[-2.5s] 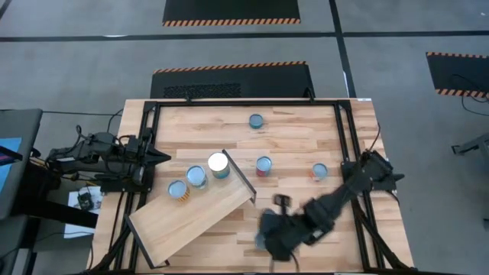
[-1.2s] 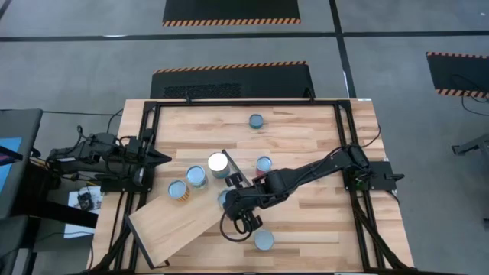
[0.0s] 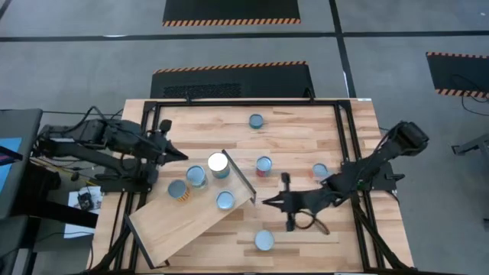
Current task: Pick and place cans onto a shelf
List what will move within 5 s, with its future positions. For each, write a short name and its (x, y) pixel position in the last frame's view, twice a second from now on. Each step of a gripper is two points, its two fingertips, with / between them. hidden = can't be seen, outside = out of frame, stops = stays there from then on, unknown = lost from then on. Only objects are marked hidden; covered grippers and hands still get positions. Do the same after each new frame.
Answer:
short yellow can: (225, 202) (225, 202) (225, 202) hidden hidden hidden hidden hidden hidden hidden (159, 206)
robot's left gripper: (188, 158)/(188, 158) (202, 190)/(202, 190) (220, 213)/(220, 213) (229, 203)/(228, 210) (226, 203)/(226, 210) (224, 207)/(224, 210) (226, 206)/(225, 208) (217, 215)/(217, 215) (178, 242)/(178, 242) (165, 225)/(165, 225) (164, 213)/(164, 214)

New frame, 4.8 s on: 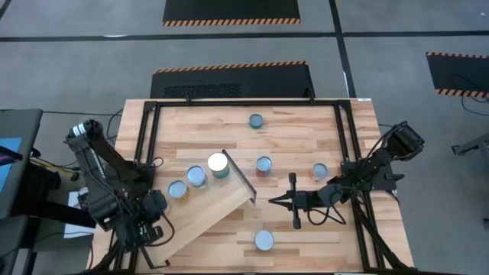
robot's left gripper: (164, 213)/(164, 213) (164, 213)/(164, 213) (164, 212)/(165, 215) (171, 190)/(171, 191) (176, 161)/(176, 161) (183, 138)/(183, 138) (185, 118)/(185, 118) (191, 112)/(191, 112) (193, 113)/(193, 113) stops
robot's right gripper: (269, 202)/(269, 201) (269, 202)/(269, 201) (269, 202)/(269, 201) (269, 203)/(269, 202) (262, 179)/(262, 178) (270, 131)/(270, 130) (264, 116)/(267, 113) (259, 118)/(262, 115) (261, 127)/(261, 123) stops

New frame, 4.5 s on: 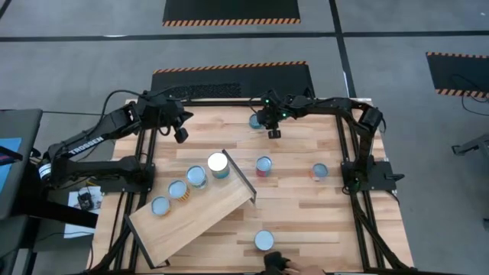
short teal can: (256, 121) (257, 122) (256, 126) (254, 132) (253, 137) (253, 141) (253, 144) (253, 147) (252, 148) (253, 146) (244, 147)
robot's left gripper: (193, 114)/(193, 114) (194, 116)/(194, 116) (194, 116)/(194, 116) (197, 121)/(197, 121) (202, 130)/(202, 130) (222, 137)/(220, 143) (243, 139)/(241, 145) (250, 140)/(247, 146) (249, 144)/(246, 149) (247, 148)/(247, 148) (247, 142)/(247, 142)
robot's right gripper: (261, 127)/(261, 120) (260, 129)/(259, 124) (260, 126)/(259, 124) (263, 127)/(262, 127) (259, 137)/(259, 137) (260, 158)/(260, 157) (257, 154)/(257, 153) (257, 151)/(257, 151) (256, 152)/(255, 152) (254, 151)/(254, 150) (263, 141)/(261, 132)

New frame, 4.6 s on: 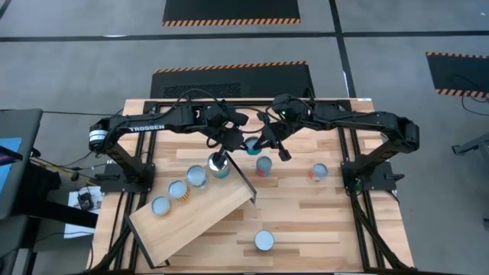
short teal can: (253, 146) (241, 148) (230, 149) (219, 151) (194, 196) (181, 219) (176, 228) (174, 226) stops
robot's left gripper: (247, 147)/(247, 147) (246, 140)/(246, 140) (239, 134)/(239, 134) (213, 157)/(213, 157) (190, 206)/(190, 206) (178, 233)/(178, 233) (177, 236)/(177, 236) (174, 233)/(174, 233) (172, 232)/(172, 232) (172, 229)/(172, 230) (178, 228)/(178, 229)
robot's right gripper: (254, 151)/(252, 149) (269, 136)/(268, 126) (281, 134)/(281, 133) (284, 137)/(284, 137) (289, 139)/(289, 139) stops

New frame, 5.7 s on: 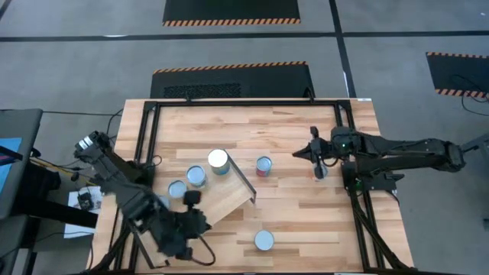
salmon orange can: (319, 172) (319, 172) (319, 172) hidden hidden (278, 164) (253, 181) (234, 190) (230, 187) stops
robot's left gripper: (211, 227)/(211, 227) (236, 229)/(236, 229) (230, 203)/(230, 203) (204, 175)/(204, 175) (189, 168)/(189, 168) (187, 166)/(187, 166) (187, 165)/(187, 165) (188, 166)/(188, 166) (188, 166)/(188, 166) (188, 166)/(188, 166) (190, 161)/(190, 161)
robot's right gripper: (292, 155)/(292, 155) (305, 169)/(305, 168) (314, 172)/(317, 167) (316, 176)/(321, 169) (313, 172)/(313, 171) (299, 171)/(299, 170) (256, 189)/(256, 188) (239, 199)/(239, 198) (235, 192)/(234, 189) (242, 196)/(238, 189) (269, 179)/(269, 178)

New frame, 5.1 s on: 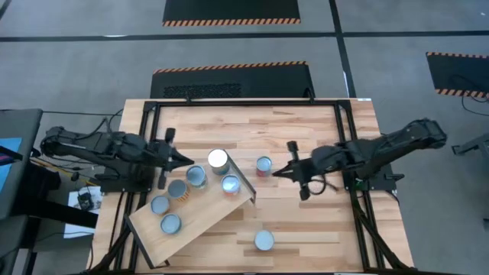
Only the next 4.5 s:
robot's left gripper: (194, 162)/(194, 162) (206, 167)/(206, 167) (224, 182)/(224, 182) (234, 193)/(234, 195) (231, 188)/(230, 194) (230, 186)/(230, 192) (228, 189)/(228, 193) (229, 200)/(229, 200) (201, 220)/(201, 220) (195, 224)/(195, 224)
robot's right gripper: (272, 176)/(272, 175) (281, 168)/(281, 168) (289, 159)/(289, 159) stops

